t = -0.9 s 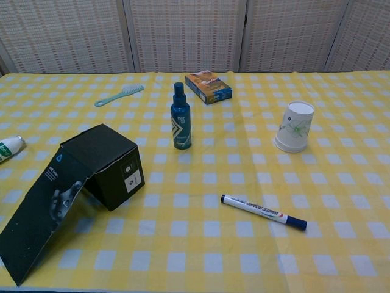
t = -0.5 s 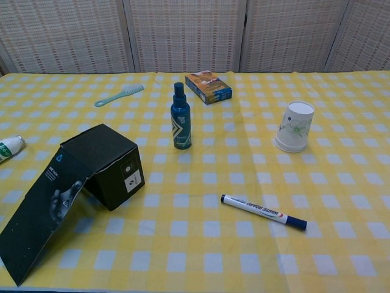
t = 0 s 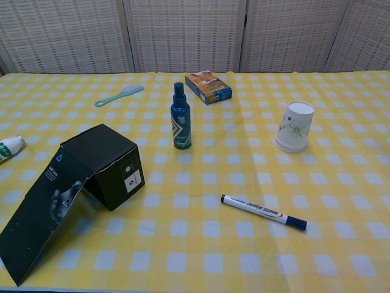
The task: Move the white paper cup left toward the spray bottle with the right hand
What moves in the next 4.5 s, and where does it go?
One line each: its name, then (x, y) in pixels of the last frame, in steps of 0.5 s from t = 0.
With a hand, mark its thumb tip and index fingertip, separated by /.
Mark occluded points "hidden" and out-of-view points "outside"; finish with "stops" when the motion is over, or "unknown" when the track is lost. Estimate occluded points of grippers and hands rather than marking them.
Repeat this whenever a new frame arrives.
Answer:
white paper cup with green print: (294, 126) (294, 126) (294, 126) (293, 125) (293, 103) (275, 91) (245, 113) (233, 131) stops
right robot hand: outside (327, 109)/(307, 80) (312, 114)/(297, 92) (303, 115)/(291, 99) (303, 95)/(292, 78) (286, 83)/(274, 65) (250, 107)/(242, 90) (236, 125)/(227, 106) (278, 92)/(253, 34) outside

